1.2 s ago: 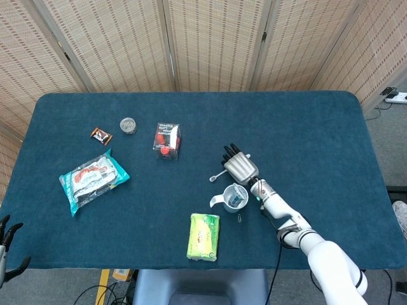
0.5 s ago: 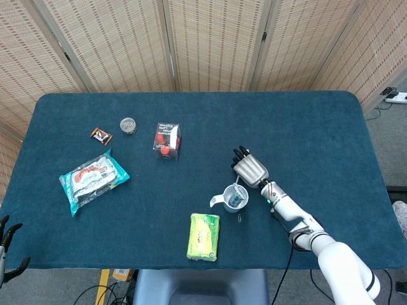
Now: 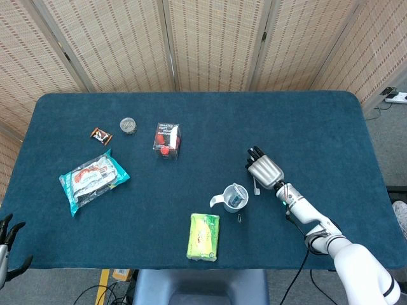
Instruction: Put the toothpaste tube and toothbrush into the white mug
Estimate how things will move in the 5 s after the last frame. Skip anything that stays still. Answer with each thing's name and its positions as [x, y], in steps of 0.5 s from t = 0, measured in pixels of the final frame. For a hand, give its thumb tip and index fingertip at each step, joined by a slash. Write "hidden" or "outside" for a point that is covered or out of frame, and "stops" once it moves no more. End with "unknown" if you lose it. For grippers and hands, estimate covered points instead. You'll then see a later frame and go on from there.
white toothbrush: [254, 172] [250, 172] [249, 172] [249, 171] [251, 172] [253, 167] [250, 161] [249, 163] [246, 175] [243, 183] [243, 191]
right robot hand: [253, 171]/[246, 166] [249, 170]/[242, 164] [247, 170]/[240, 165] [247, 170]/[240, 166] [248, 171]/[241, 166] [250, 167]/[243, 160] [246, 164]/[242, 157] [245, 169]/[243, 160] [247, 178]/[242, 169] [246, 183]/[240, 175] [249, 189]/[243, 171]

